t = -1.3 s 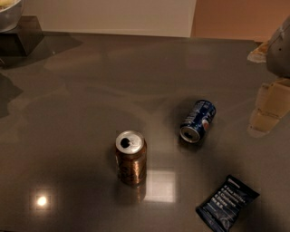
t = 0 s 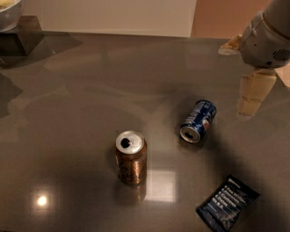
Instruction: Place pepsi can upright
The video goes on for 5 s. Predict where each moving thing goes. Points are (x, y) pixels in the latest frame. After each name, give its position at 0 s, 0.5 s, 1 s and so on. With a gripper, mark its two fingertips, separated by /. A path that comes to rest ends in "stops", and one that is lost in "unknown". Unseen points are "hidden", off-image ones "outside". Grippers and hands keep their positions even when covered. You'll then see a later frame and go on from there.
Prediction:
robot gripper: (220, 52)/(244, 119) (201, 64)/(239, 123) (183, 77)/(234, 127) (169, 87)/(231, 129) (166, 94)/(232, 130) (165, 99)/(232, 132) (163, 103)/(232, 135) (162, 106)/(232, 136) (162, 109)/(232, 138) (161, 107)/(229, 138) (162, 106)/(228, 137)

